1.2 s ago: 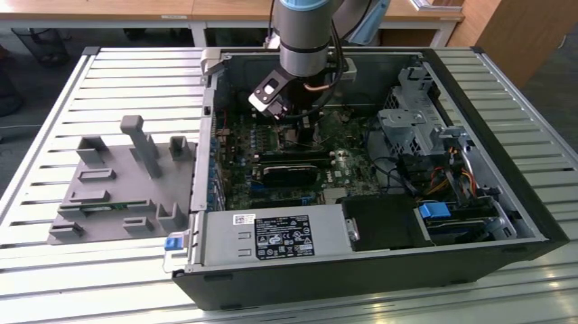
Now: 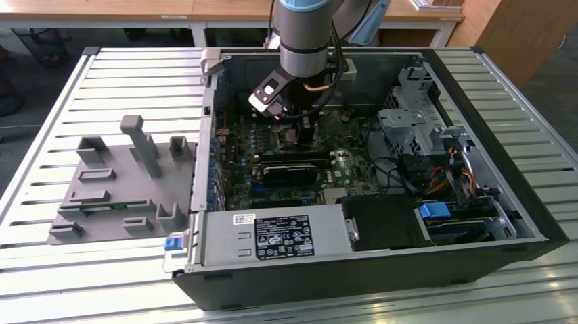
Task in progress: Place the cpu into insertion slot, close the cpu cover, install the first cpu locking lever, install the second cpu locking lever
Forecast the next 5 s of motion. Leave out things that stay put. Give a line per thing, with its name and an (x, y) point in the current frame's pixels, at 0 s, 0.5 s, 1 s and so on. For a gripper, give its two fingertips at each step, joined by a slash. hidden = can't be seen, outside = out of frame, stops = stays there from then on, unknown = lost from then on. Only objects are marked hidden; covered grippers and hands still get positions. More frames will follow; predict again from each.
gripper: (301, 150)/(298, 132) (302, 148)/(298, 130) (302, 145)/(299, 129) (301, 141)/(299, 133) (300, 138)/(300, 136) (300, 136)/(300, 136) stops

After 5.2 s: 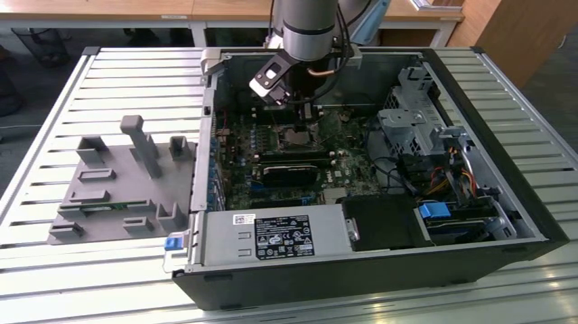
gripper: (301, 132)/(301, 132) (301, 132)/(301, 132) (301, 131)/(301, 131) (301, 129)/(301, 128) (302, 124)/(302, 124) (302, 120)/(302, 120) (302, 117)/(302, 117) (302, 118)/(302, 118) (304, 118)/(304, 118) (310, 118)/(310, 118) (315, 118)/(314, 118)

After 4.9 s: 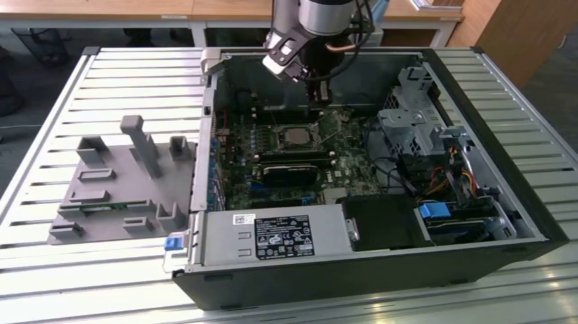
gripper: (314, 118)/(314, 118) (317, 118)/(317, 118) (320, 118)/(320, 118) (323, 118)/(323, 117) (326, 118)/(326, 117) (328, 117)/(328, 117) (330, 117)/(330, 117) (332, 117)/(332, 117) (334, 117)/(334, 117) stops

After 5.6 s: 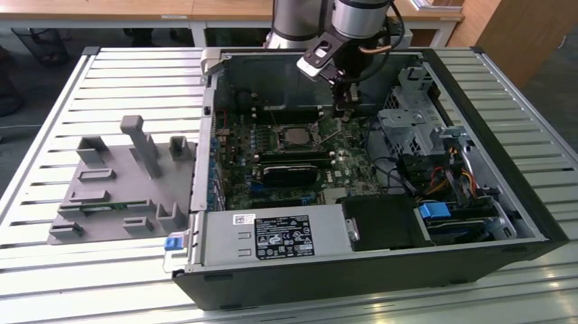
gripper: (338, 118)/(338, 118) (339, 118)/(338, 118) (340, 118)/(340, 117) (341, 117)/(341, 117) (343, 117)/(343, 117) (345, 117)/(345, 117) stops

